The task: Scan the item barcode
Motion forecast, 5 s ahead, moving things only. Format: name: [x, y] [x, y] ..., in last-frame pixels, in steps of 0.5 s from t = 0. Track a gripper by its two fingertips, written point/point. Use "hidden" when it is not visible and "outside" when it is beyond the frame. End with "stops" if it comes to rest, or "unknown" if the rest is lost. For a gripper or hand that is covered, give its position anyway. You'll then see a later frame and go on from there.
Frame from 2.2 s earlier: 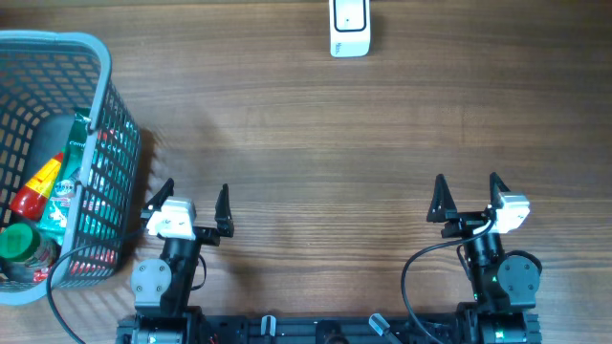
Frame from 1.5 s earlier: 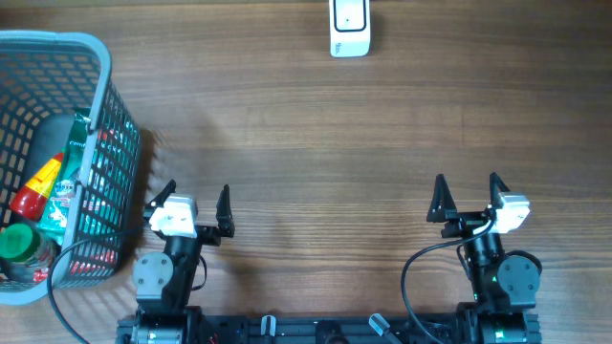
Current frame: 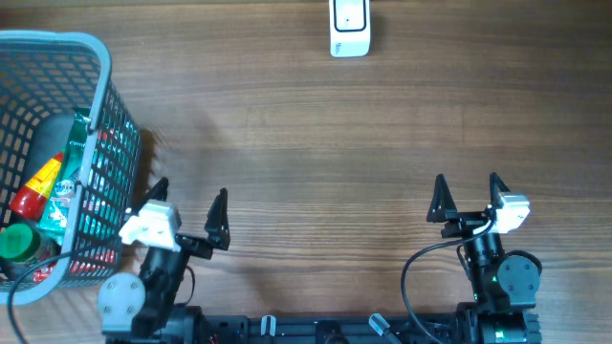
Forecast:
robot's left gripper: [168, 178]/[223, 189] [165, 174]/[221, 183] [176, 167]/[230, 177] [149, 155]/[208, 156] [105, 140]/[169, 123] [24, 152]/[75, 102] outside/[44, 92] outside [43, 214]/[55, 161] [63, 244]/[72, 194] [92, 239]/[96, 201]

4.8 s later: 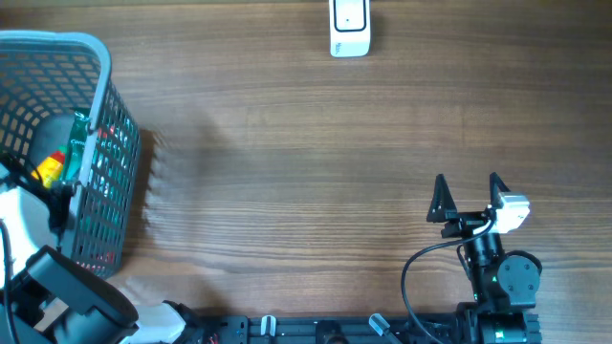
green gloves package: [75, 174] [75, 168] [54, 142] [45, 136] [36, 115] [132, 137] [227, 159] [317, 177] [330, 181] stops
small pink packet: [103, 141] [101, 138] [102, 188] stops
robot's left gripper: [82, 249]/[88, 203] [92, 196]/[92, 195] [46, 145]/[46, 144] [40, 141]/[40, 141] [23, 134]/[23, 134] [73, 100]/[74, 100] [217, 176]/[217, 176] [285, 180]/[285, 180] [264, 187]/[290, 181] [211, 145]/[260, 131] [85, 95]/[140, 55]

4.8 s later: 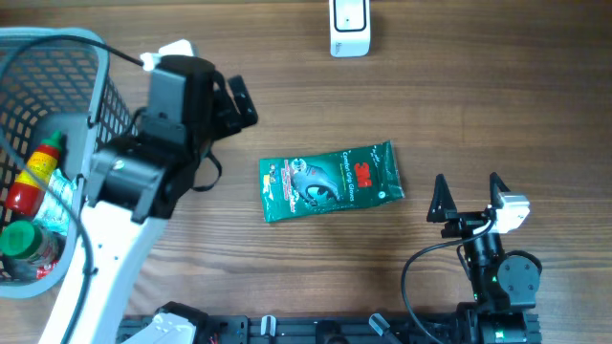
small pink packet: [102, 188] [102, 188] [102, 188] [102, 188] [81, 169] [55, 146] hidden hidden [272, 144] stops
robot's left gripper: [185, 109]/[241, 90] [8, 182]/[19, 117] [67, 195]/[69, 147] [98, 209]/[102, 169] [109, 202]/[110, 183] [57, 161]/[58, 137] [155, 116]/[169, 94] [304, 120]/[323, 110] [257, 139]/[274, 130] [243, 141]/[268, 126] [67, 130]/[89, 79]

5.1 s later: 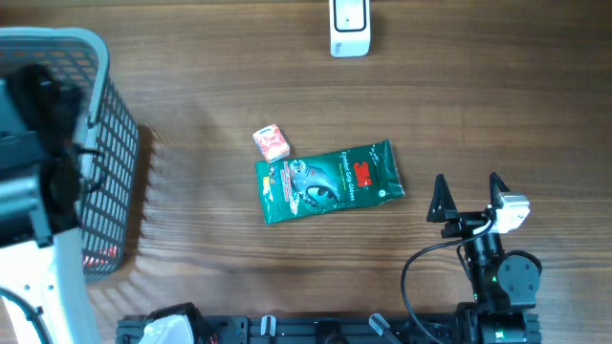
light teal wipes packet: hidden hidden [57, 202] [57, 201] [48, 146] [155, 91] [288, 119] [318, 143] stops
robot's left gripper: [29, 149]/[45, 89] [36, 194]/[46, 151] [61, 199]/[80, 167] [63, 192]/[63, 192] [26, 132]/[26, 132] [134, 72]/[134, 72] [308, 97]/[308, 97] [318, 131]/[334, 128] [178, 77]/[235, 49] [4, 221]/outside [14, 247]/outside

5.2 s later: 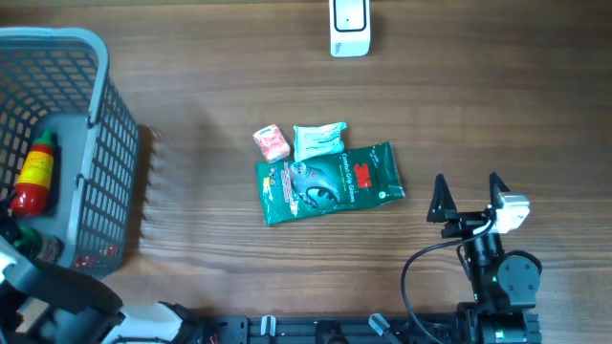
jar with green lid: [32, 246] [29, 245] hidden hidden [153, 64] [346, 84] hidden hidden [359, 124] stops
robot's left gripper: [20, 261]/outside [39, 269]/[13, 234] [33, 269]/[21, 246] [8, 180]/outside [137, 76]/[152, 45] [345, 95]/[375, 96] [359, 119]/[385, 127] [346, 112]/[379, 121] [295, 53]/[353, 60] outside/[43, 54] outside/[19, 117]

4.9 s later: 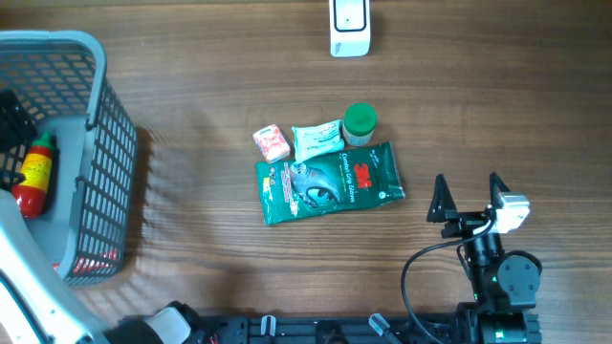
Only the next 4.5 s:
red sauce bottle with yellow label: [34, 177] [34, 177] [34, 177] [37, 169] [33, 131] [35, 72] [246, 63] [420, 116] [432, 160] [437, 167]
robot's left gripper: outside/[10, 109] outside/[57, 159] [3, 191]/[56, 187] [30, 190]/[59, 188] [28, 136]/[59, 138] outside/[35, 82] [277, 61]/[300, 90] [423, 135]/[442, 146] [414, 170]/[448, 182] [364, 107]/[410, 125]

